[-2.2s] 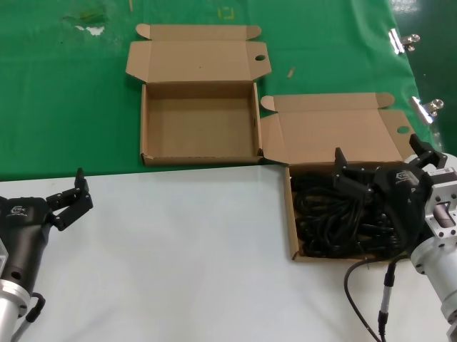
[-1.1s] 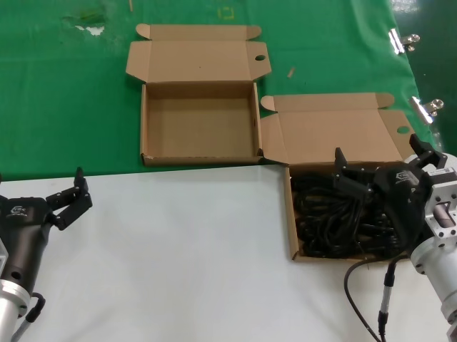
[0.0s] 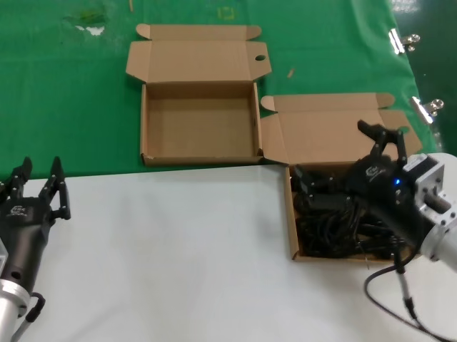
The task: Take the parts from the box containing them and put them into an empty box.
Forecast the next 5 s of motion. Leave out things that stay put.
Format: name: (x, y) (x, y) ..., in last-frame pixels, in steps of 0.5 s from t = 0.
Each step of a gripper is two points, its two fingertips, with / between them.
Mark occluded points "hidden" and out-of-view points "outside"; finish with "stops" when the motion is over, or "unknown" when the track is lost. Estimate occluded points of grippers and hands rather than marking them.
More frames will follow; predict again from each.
bundled black power cord: (352, 209) (352, 209) (352, 209) (352, 209) (352, 209) (352, 209) (353, 209) (353, 209) (342, 179) (330, 149) (296, 127)
robot's left gripper: (25, 160)/(57, 160) (38, 158)/(46, 158) stops
robot's right gripper: (299, 167)/(360, 124) (313, 191)/(345, 118) (344, 205)/(336, 128) (367, 206)/(337, 146) (382, 205)/(345, 157) (381, 210)/(347, 167) (367, 213)/(343, 182) (363, 217)/(352, 204) (360, 204)/(357, 199) (342, 159)/(340, 153) (305, 128)/(304, 121)

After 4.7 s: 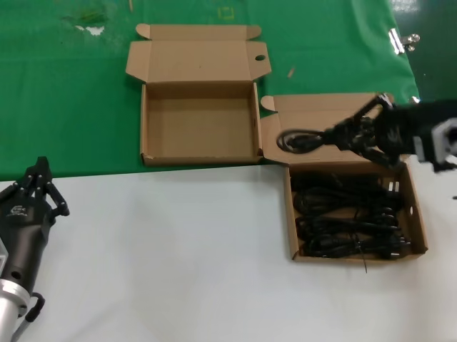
bundled black power cord: (325, 137) (277, 120) (232, 109) (203, 110) (203, 117) (205, 118) (202, 114) stops
robot's right gripper: (331, 143)/(329, 136) (283, 120)/(282, 113) (232, 110)/(231, 104) (205, 112)/(203, 106) (206, 122)/(204, 117) (208, 124)/(206, 118) (201, 117)/(197, 106) (201, 117)/(192, 87) (216, 111)/(211, 56) (256, 95)/(272, 28) (326, 94)/(365, 28)

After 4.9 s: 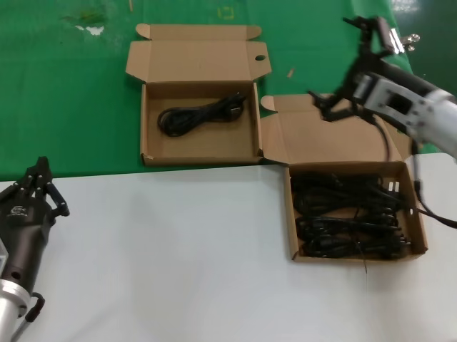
robot's left gripper: (40, 158)/(44, 158) (40, 158)/(44, 158) (40, 158)/(44, 158) (36, 159)/(48, 159) (26, 160)/(57, 160) (9, 165)/(70, 164) outside/(78, 169) stops
robot's right gripper: (310, 92)/(345, 24) (362, 120)/(410, 61) (374, 136)/(426, 82) (367, 138)/(421, 87) (354, 142)/(414, 98) (346, 146)/(410, 109) (342, 148)/(411, 121) (344, 150)/(416, 133) (347, 151)/(419, 138) stops

